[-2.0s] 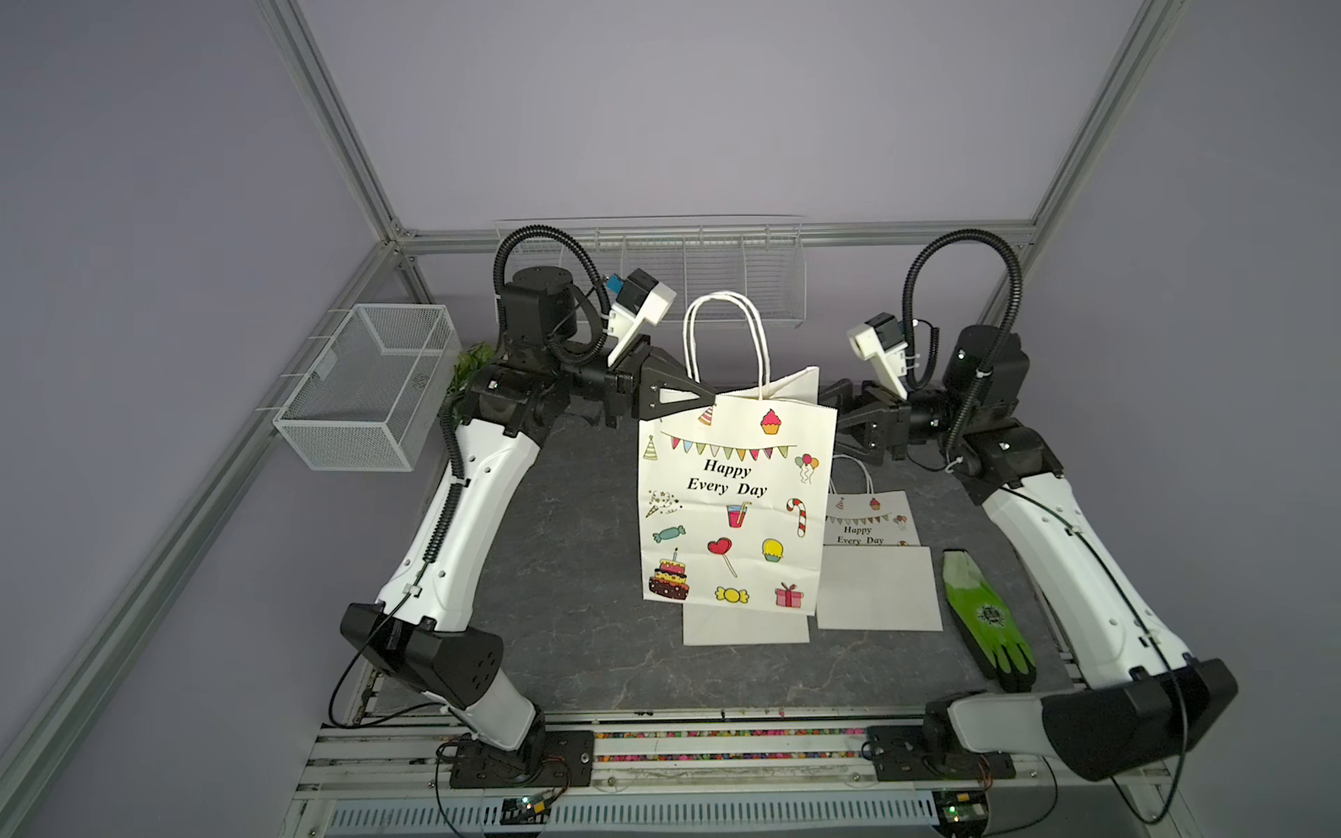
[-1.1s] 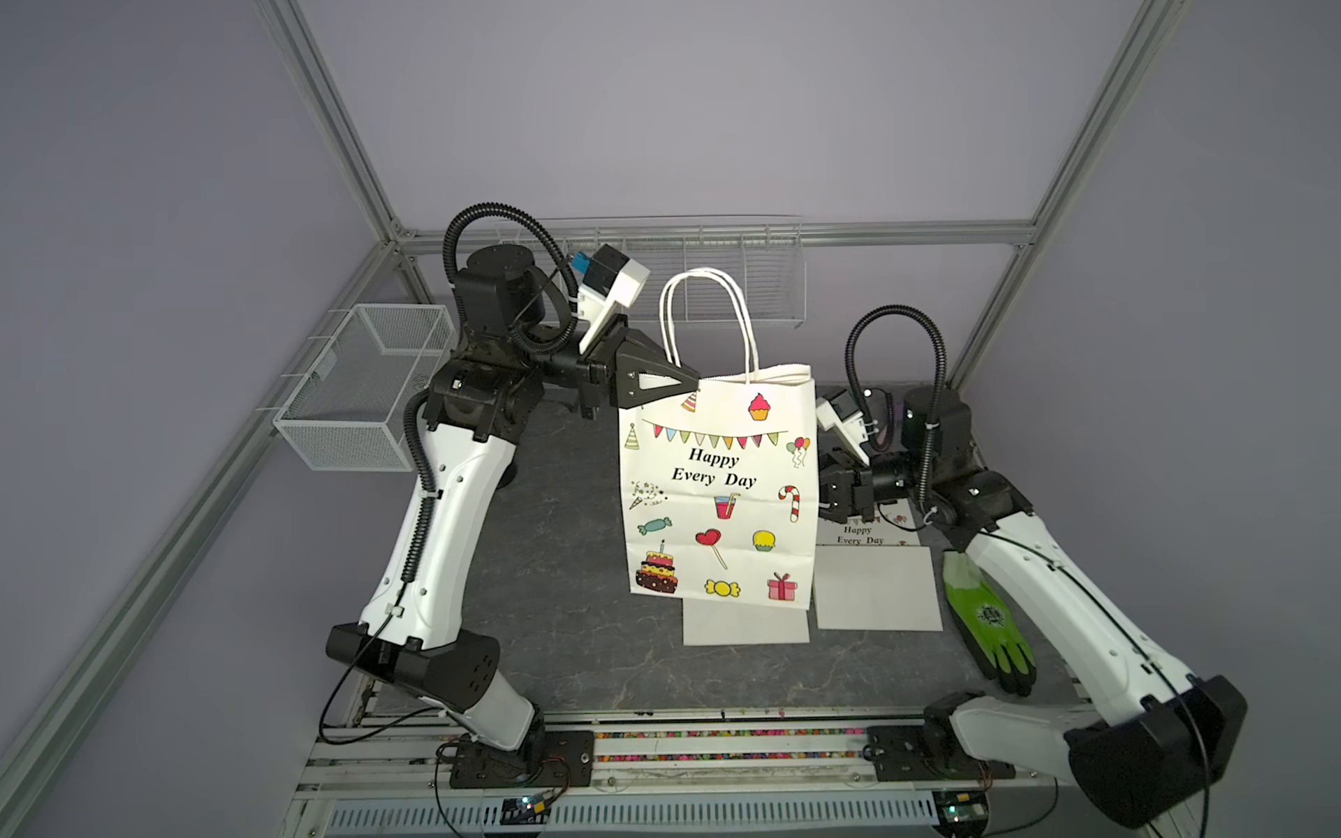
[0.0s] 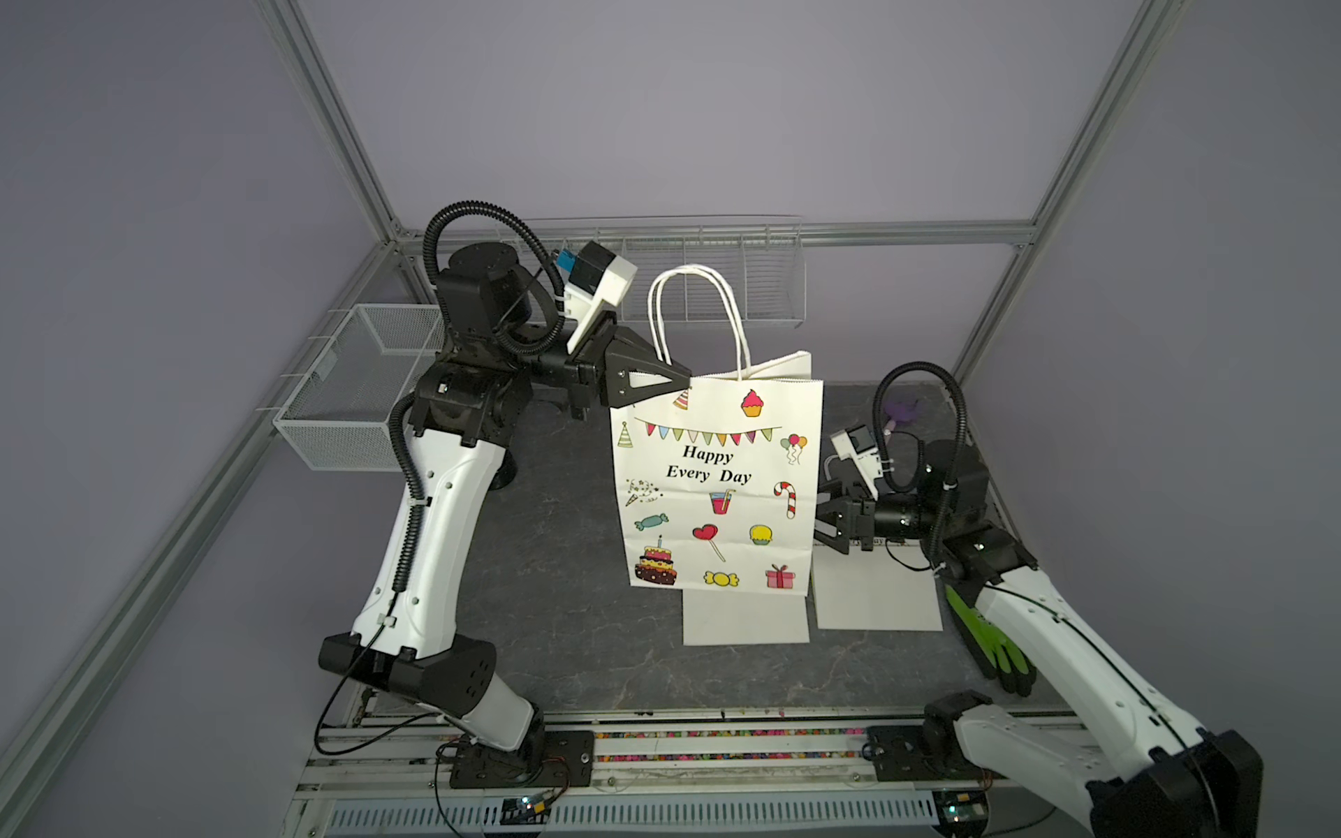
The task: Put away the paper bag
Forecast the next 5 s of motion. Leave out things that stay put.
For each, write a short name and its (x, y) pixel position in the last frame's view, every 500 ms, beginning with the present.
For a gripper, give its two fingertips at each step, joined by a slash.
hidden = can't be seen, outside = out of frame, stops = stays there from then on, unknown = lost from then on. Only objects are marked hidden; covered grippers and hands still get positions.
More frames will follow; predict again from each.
white printed paper gift bag: (717, 469) (717, 469) (719, 465) (720, 475) (720, 484) (718, 488) (716, 489) (713, 486) (714, 476) (743, 420) (741, 414)
robot's left gripper: (688, 381)/(688, 381) (689, 379)/(689, 379) (691, 379)/(691, 380) (696, 387)/(696, 388) (697, 391)/(697, 392) (692, 396)/(692, 397) (692, 396)/(692, 397) (690, 395)/(690, 396) (689, 395)/(688, 396) (582, 336)/(635, 376) (562, 375)/(615, 401)
robot's right gripper: (785, 517)/(786, 499) (779, 506)/(779, 486) (778, 466)/(777, 449) (787, 423)/(785, 409) (788, 427)/(783, 405) (822, 473)/(805, 426) (778, 476)/(773, 434) (752, 470)/(756, 450) (754, 453)/(755, 452) (794, 388)/(794, 387) (803, 390)/(802, 389)

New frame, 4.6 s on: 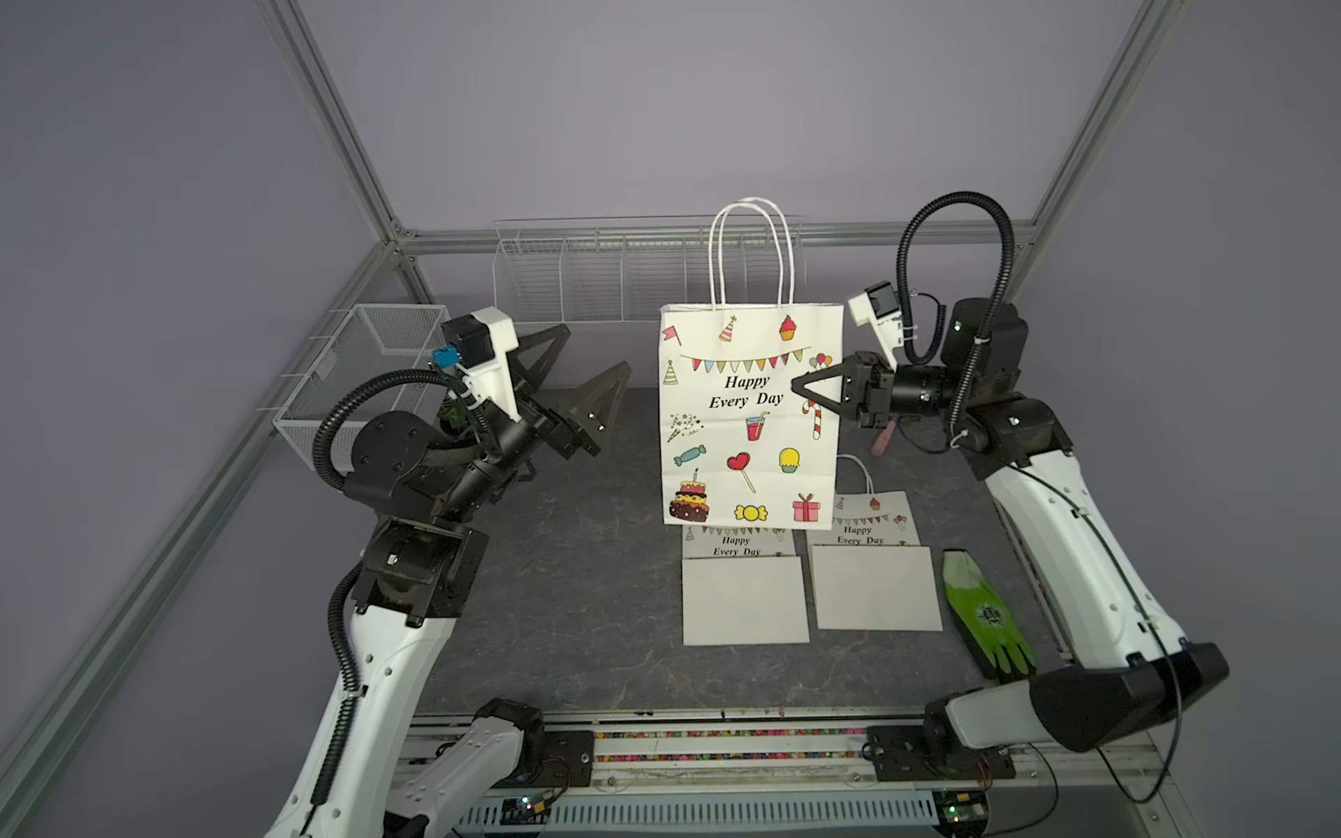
white printed paper gift bag: (750, 406) (739, 416) (727, 425) (726, 439) (726, 452) (725, 465) (725, 470) (730, 470) (734, 460) (737, 443) (742, 435)
robot's left gripper: (571, 330)/(627, 366) (561, 377)/(609, 403) (600, 384)/(632, 428) (601, 383)/(611, 394) (612, 375)/(626, 399) (621, 384)/(628, 398) (623, 386)/(623, 387) (616, 374)/(635, 414) (633, 398)/(648, 444) (664, 433)/(668, 466) (671, 438)/(673, 454)
robot's right gripper: (795, 383)/(795, 382) (805, 385)/(804, 384) (767, 388)/(766, 388) (755, 418)/(754, 418) (756, 425)/(755, 424) (756, 427)/(755, 427) (755, 430)/(754, 430) (761, 430)/(760, 430) (770, 426)/(769, 425) (773, 400)/(773, 400) (778, 392)/(778, 392)

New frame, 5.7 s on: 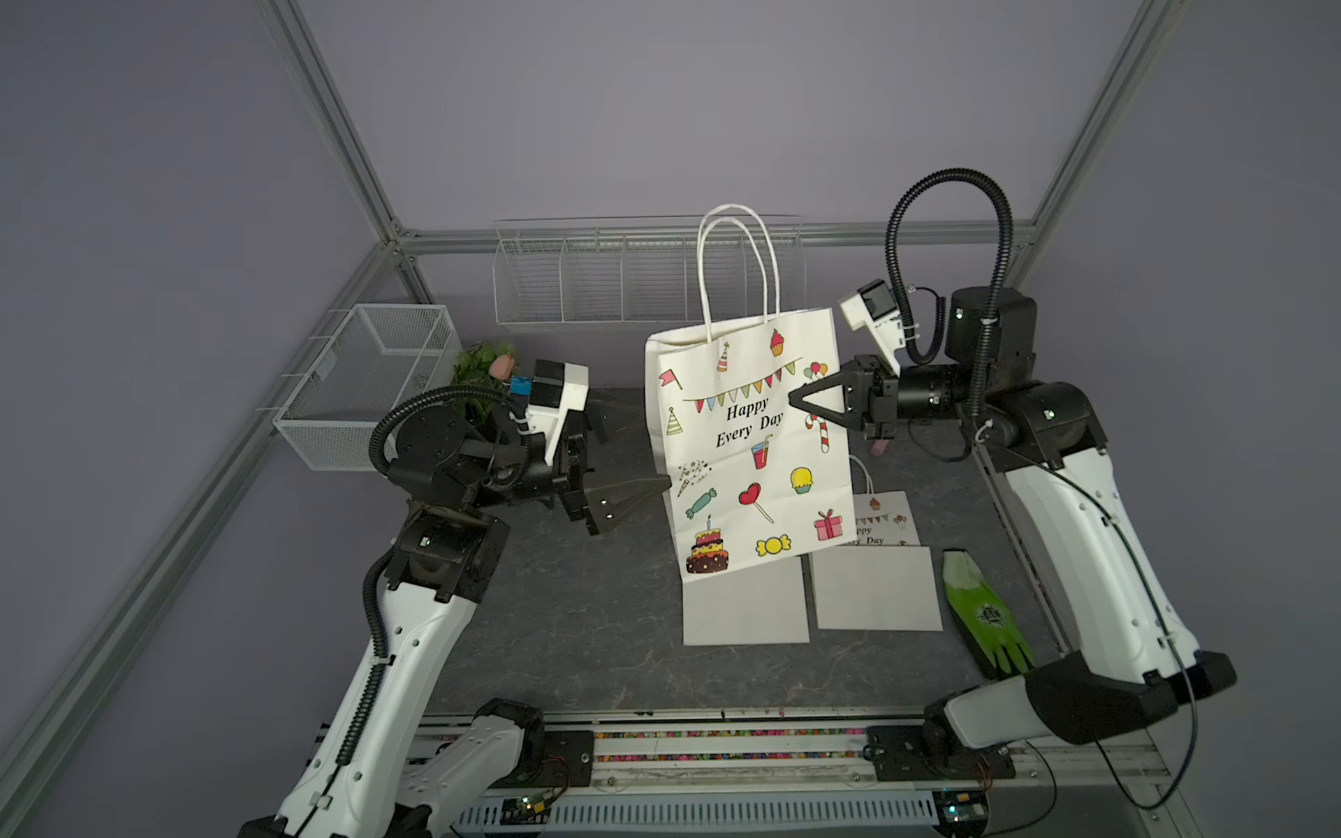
white printed paper gift bag: (752, 432) (740, 425) (760, 409) (780, 393) (770, 398) (743, 386) (725, 397) (710, 407) (712, 404) (714, 409) (723, 419)
robot's left gripper: (658, 415)/(667, 480) (676, 413)/(690, 459) (679, 421)/(687, 444) (674, 411)/(691, 459) (603, 377)/(642, 413) (651, 406)/(670, 454) (665, 422)/(677, 462) (658, 414)/(667, 437) (662, 414)/(664, 421) (663, 414)/(664, 416) (674, 413)/(676, 424)
robot's right gripper: (791, 396)/(791, 395) (784, 392)/(784, 392) (789, 385)/(789, 384) (817, 373)/(817, 372) (822, 366)/(822, 365) (790, 338)/(789, 338) (775, 344)/(774, 344) (754, 366)/(753, 366) (754, 364)/(745, 363) (757, 407)/(747, 395) (751, 394)/(750, 393)

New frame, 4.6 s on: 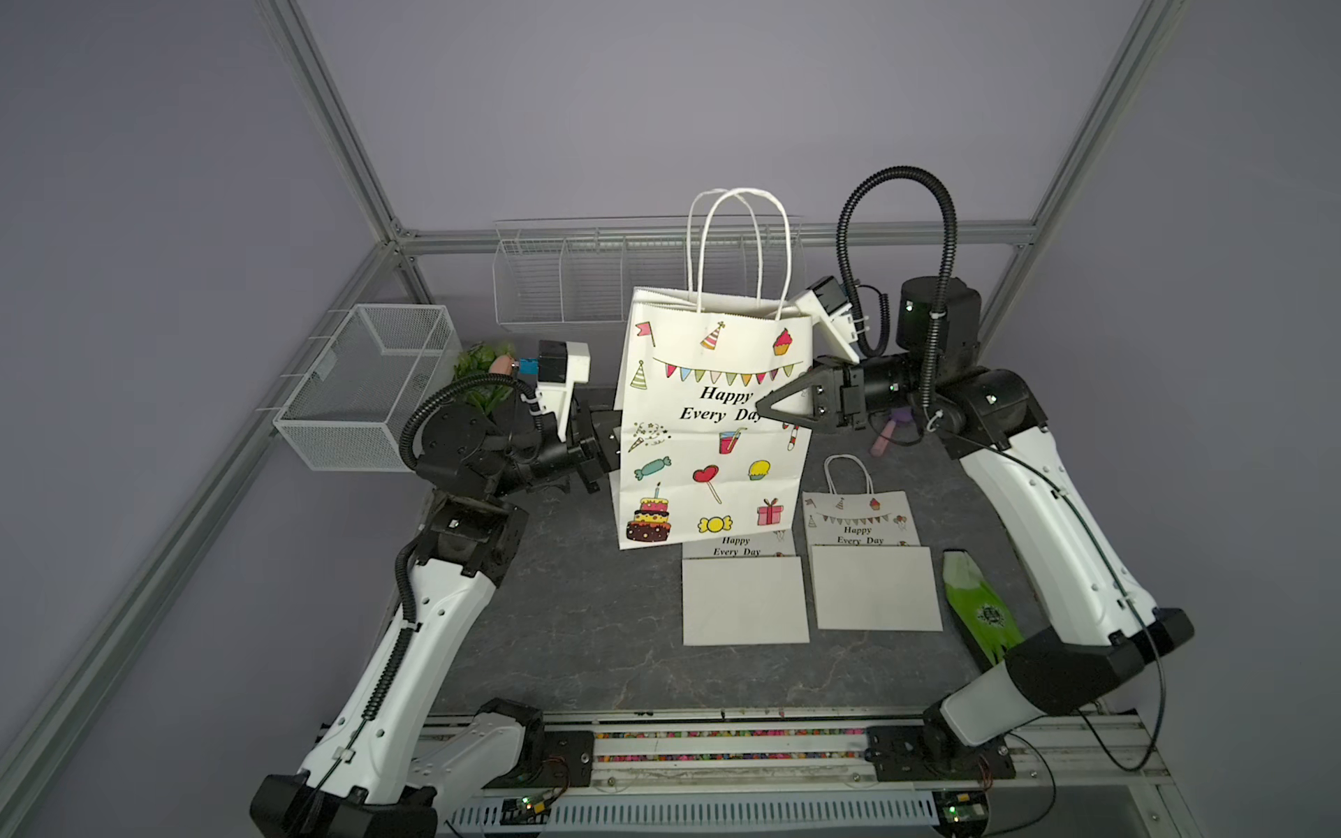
white printed paper gift bag: (714, 411) (725, 421) (752, 401) (764, 391) (763, 390) (750, 400) (735, 414) (734, 416) (745, 421) stops
robot's left gripper: (664, 413)/(665, 416) (672, 407)/(678, 430) (611, 379)/(645, 430) (628, 378)/(659, 419) (660, 412)/(671, 457) (674, 431)/(678, 461) (662, 418)/(667, 438) (663, 409)/(667, 420) (636, 387)/(662, 445) (634, 380)/(658, 441) (647, 380)/(670, 430)
robot's right gripper: (756, 408)/(749, 398) (753, 391)/(752, 391) (794, 369)/(794, 368) (800, 361)/(800, 360) (811, 357)/(810, 357) (790, 359)/(788, 359) (766, 389)/(766, 389) (766, 378)/(765, 377) (778, 387)/(778, 387) (780, 391)/(779, 391) (773, 400)/(772, 399)

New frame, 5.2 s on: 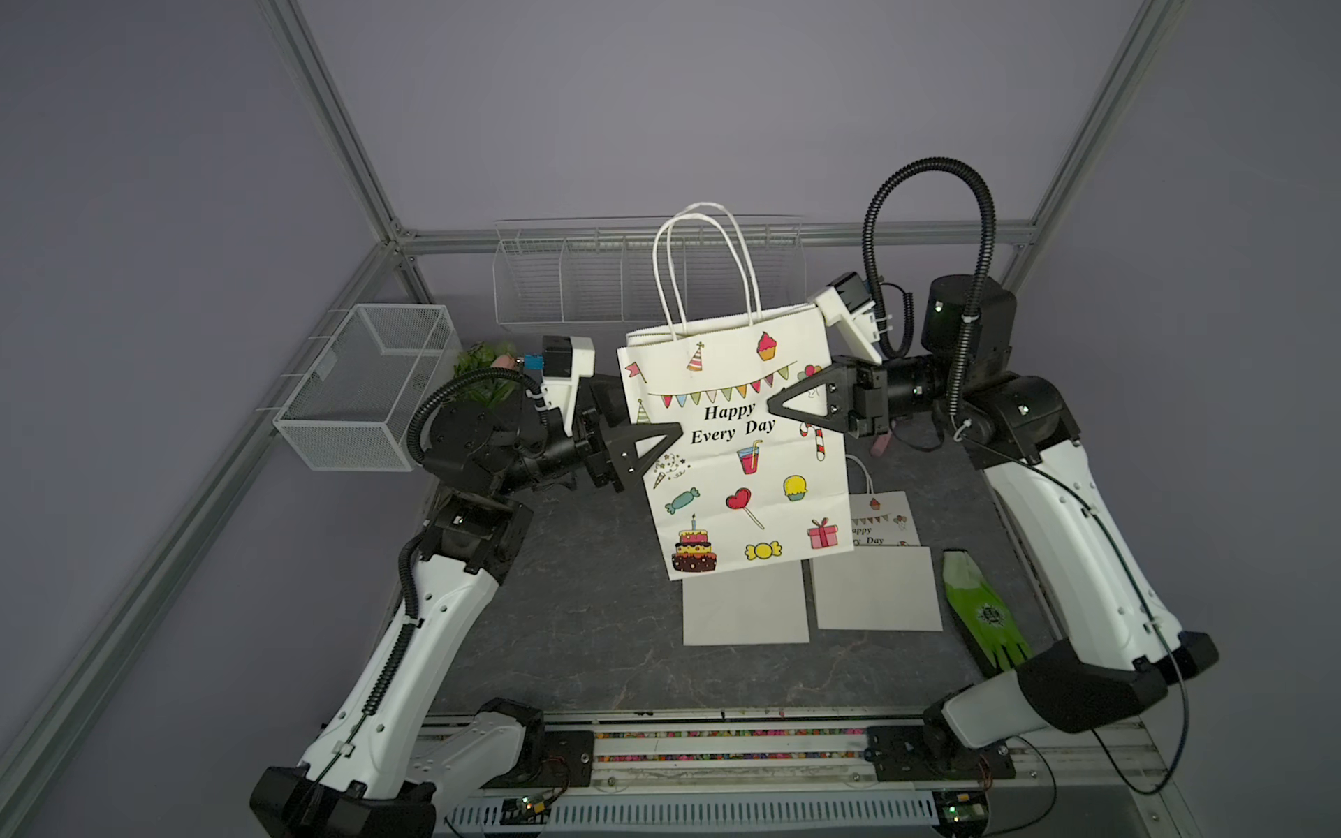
white printed paper gift bag: (738, 432) (746, 411) (746, 419) (746, 385) (750, 372) (766, 395) (772, 399) (773, 403) (775, 406) (774, 411) (772, 417)
robot's left gripper: (660, 387)/(678, 430) (678, 414)/(685, 445) (681, 425)/(681, 425) (681, 415)/(681, 415) (689, 368)/(689, 368) (706, 376)/(706, 377) (708, 382)/(708, 382) (708, 382)/(708, 382) (714, 386)/(714, 386) (716, 395)/(715, 395) (715, 400)/(715, 401)
robot's right gripper: (769, 405)/(768, 404) (782, 378)/(781, 376) (782, 387)/(782, 384) (832, 424)/(839, 396) (896, 396)/(911, 389) (846, 436)/(844, 415) (856, 462)/(875, 440) (838, 464)/(852, 444) (811, 466)/(813, 448) (818, 448)/(823, 431) (839, 431)/(849, 409)

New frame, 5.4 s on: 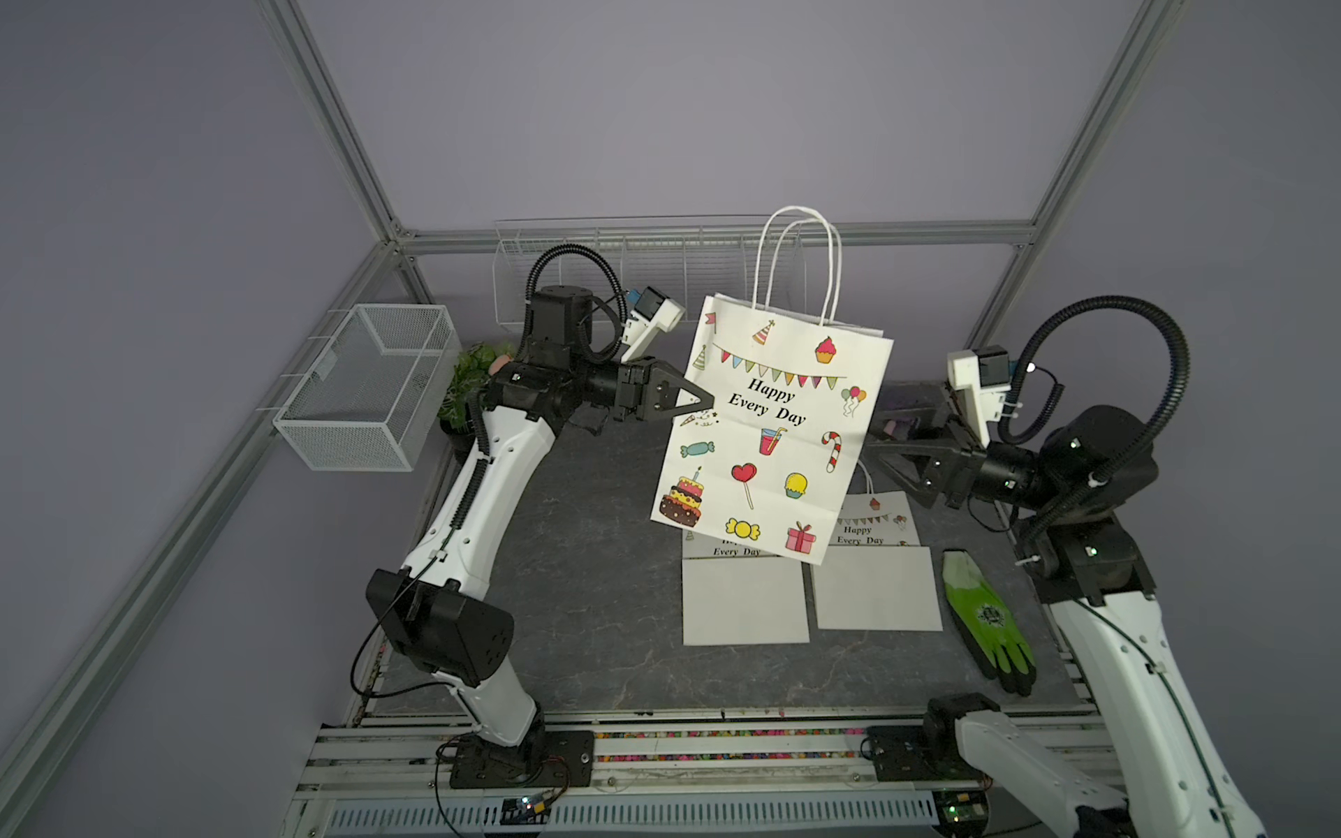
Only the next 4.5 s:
white printed paper gift bag: (771, 421) (771, 421) (771, 423) (781, 411) (765, 383) (732, 394) stops
robot's left gripper: (713, 403)/(712, 403) (712, 402)/(712, 403) (711, 403)/(711, 403) (711, 392)/(708, 411) (616, 385)/(659, 406) (596, 401)/(630, 416) (636, 424)/(661, 461) (574, 419)/(619, 448) (639, 432)/(661, 473) (564, 389)/(606, 410)
robot's right gripper: (866, 449)/(862, 420) (831, 464)/(825, 433) (822, 438)/(822, 435) (832, 426)/(832, 425) (816, 376)/(816, 376) (790, 385)/(790, 385) (785, 377)/(783, 376) stops

